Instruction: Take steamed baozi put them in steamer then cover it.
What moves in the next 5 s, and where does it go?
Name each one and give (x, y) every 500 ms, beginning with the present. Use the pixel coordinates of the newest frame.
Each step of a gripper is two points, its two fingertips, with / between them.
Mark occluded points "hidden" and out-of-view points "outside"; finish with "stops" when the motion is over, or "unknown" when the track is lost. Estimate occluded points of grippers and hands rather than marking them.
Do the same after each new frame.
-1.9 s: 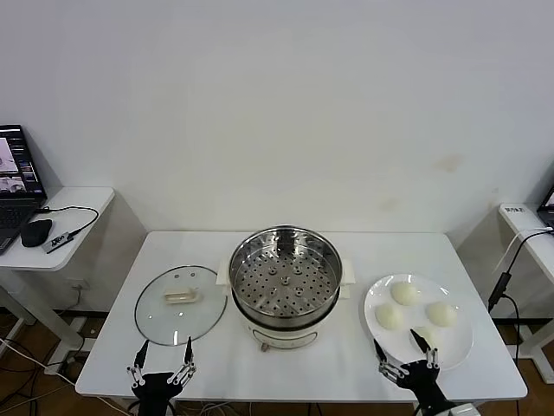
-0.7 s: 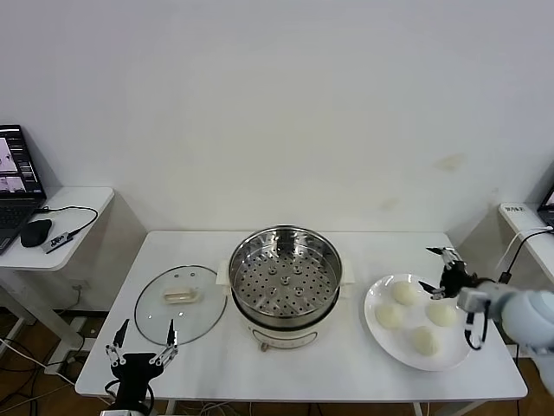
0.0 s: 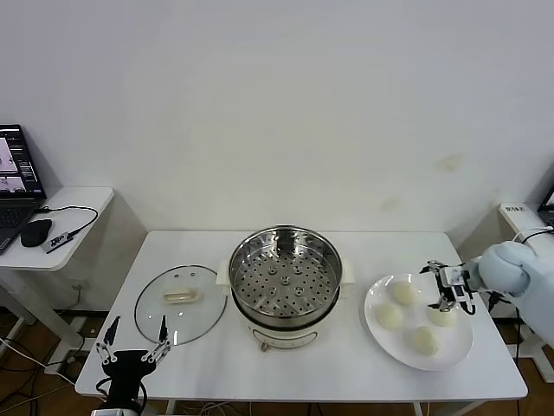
white baozi: (404, 293) (404, 293) (404, 292) (405, 286) (415, 270) (377, 258) (327, 248) (286, 241) (281, 249) (279, 254) (279, 254)
robot's left gripper: (113, 297)/(159, 296) (108, 295)/(155, 294) (109, 294)/(155, 294) (109, 295)/(156, 294) (115, 293)/(161, 293) (117, 288)/(163, 290) (110, 287)/(156, 288) (107, 288)/(154, 288) (107, 288)/(154, 288) (107, 286)/(154, 286) (103, 282)/(151, 282)
robot's right gripper: (416, 266)/(425, 297) (400, 269)/(408, 298) (398, 269)/(405, 294) (403, 271)/(408, 289) (410, 247)/(415, 266) (360, 204)/(367, 224) (295, 214)/(307, 232) (270, 233)/(287, 244) (268, 245)/(286, 253) (268, 234)/(296, 247) (310, 214)/(332, 240)

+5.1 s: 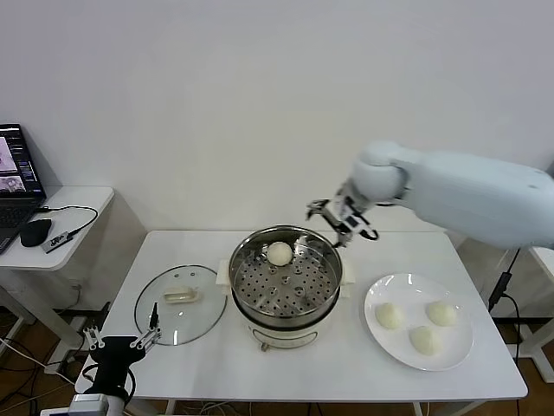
white baozi: (389, 315) (389, 315) (389, 315) (389, 315) (389, 315) (392, 308) (382, 281) (361, 241) (301, 255) (258, 269) (253, 275)
robot's right gripper: (327, 215)/(347, 245) (392, 261)/(404, 297) (404, 288)/(414, 322) (393, 289)/(401, 321) (384, 294)/(390, 320) (389, 292)/(394, 311) (393, 256)/(397, 276) (342, 224)/(347, 245) (279, 241)/(283, 262) (253, 255)/(256, 275) (253, 248)/(258, 280)

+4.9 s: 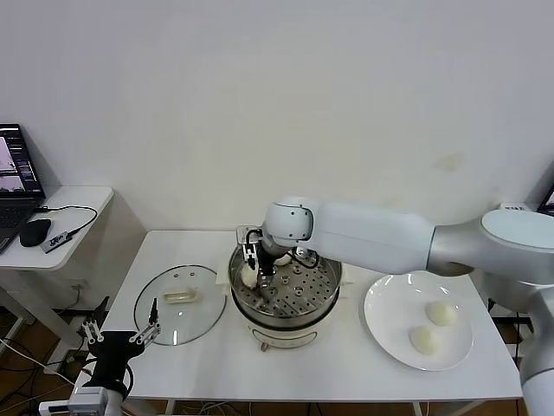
white baozi: (424, 340) (424, 340) (424, 340) (424, 340) (424, 339) (426, 336) (428, 333) (421, 315) (385, 267) (336, 243) (291, 270)
robot's left gripper: (104, 276)/(152, 278) (107, 273)/(155, 276) (116, 276)/(164, 281) (123, 281)/(170, 285) (122, 284)/(168, 288) (121, 285)/(167, 289) (121, 285)/(167, 289) (121, 282)/(167, 286) (120, 280)/(166, 284) (113, 282)/(160, 285) (105, 286)/(153, 288)
robot's right gripper: (252, 251)/(255, 281) (290, 233)/(298, 265) (365, 249)/(378, 284) (410, 283)/(424, 319) (420, 307)/(434, 342) (420, 315)/(432, 349) (420, 318)/(429, 345) (419, 294)/(428, 319) (392, 235)/(399, 260) (323, 227)/(334, 252) (279, 256)/(296, 278)

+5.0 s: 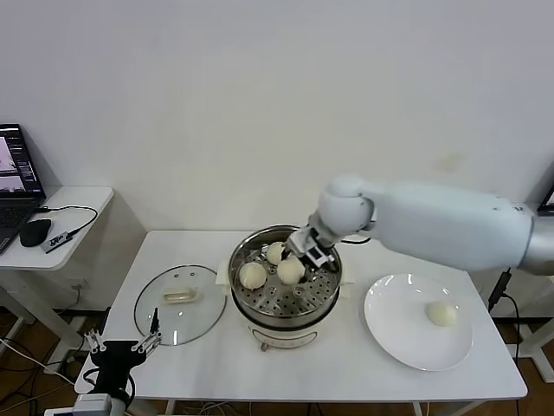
white baozi: (291, 270) (280, 291) (280, 296) stops
white baozi: (441, 313) (441, 313) (441, 313) (441, 313) (441, 313) (441, 313) (441, 313) (441, 313) (441, 313) (440, 308) (428, 289)
robot's left gripper: (105, 286)/(153, 288) (104, 288)/(151, 288) (105, 289)/(152, 289) (105, 285)/(153, 287) (111, 279)/(158, 282) (118, 279)/(164, 283) (119, 284)/(164, 287) stops
robot's right gripper: (279, 256)/(296, 278) (266, 280)/(289, 296) (264, 284)/(294, 301) (268, 261)/(298, 282) (317, 229)/(336, 260) (395, 244)/(407, 277) (435, 273)/(444, 307) (443, 287)/(451, 319) (437, 289)/(444, 319) (437, 292)/(442, 314) (427, 267)/(432, 289)

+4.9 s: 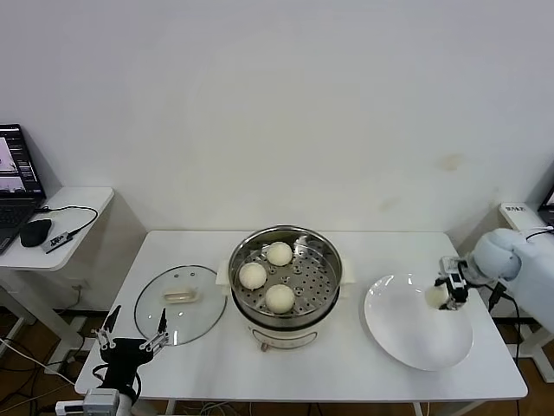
white baozi: (438, 296) (387, 262) (342, 238) (326, 252) (310, 265) (306, 269) stops
robot's left gripper: (115, 285)/(161, 288) (116, 283)/(161, 286) (114, 282)/(158, 285) (111, 279)/(156, 282) (109, 279)/(155, 282) (108, 279)/(154, 281) (100, 278)/(146, 279) (103, 281)/(148, 281) (104, 276)/(148, 281) (129, 268)/(154, 288) (163, 268)/(171, 291)
robot's right gripper: (433, 276)/(439, 298) (390, 227)/(395, 250) (329, 223)/(334, 247) (310, 239)/(314, 262) (305, 248)/(308, 271) (302, 239)/(305, 271) (302, 221)/(298, 254) (319, 192)/(297, 220) (391, 211)/(357, 224) (457, 267)/(418, 270) (480, 298)/(438, 296)

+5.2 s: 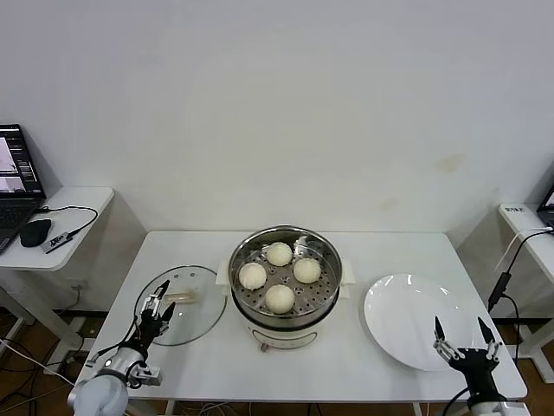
glass lid with cream handle: (181, 305) (181, 305) (181, 305) (180, 305) (177, 302) (154, 289) (151, 274) (198, 268) (246, 269) (273, 267) (282, 269)
robot's left gripper: (168, 264)/(175, 286) (177, 254)/(182, 276) (176, 247)/(182, 268) (175, 256)/(179, 265) (174, 257)/(174, 259) (153, 244)/(154, 246) (134, 221)/(135, 224) (192, 214)/(193, 216) (244, 216)/(245, 219) (273, 212)/(273, 215) (283, 217)/(283, 220)
robot's right gripper: (483, 304)/(441, 302) (485, 315)/(442, 312) (482, 319)/(440, 317) (478, 319)/(436, 318) (476, 317)/(434, 316) (469, 311)/(428, 312) (460, 310)/(420, 312) (454, 315)/(414, 319) (442, 319)/(403, 325) (434, 322)/(396, 329) (433, 324)/(396, 331)

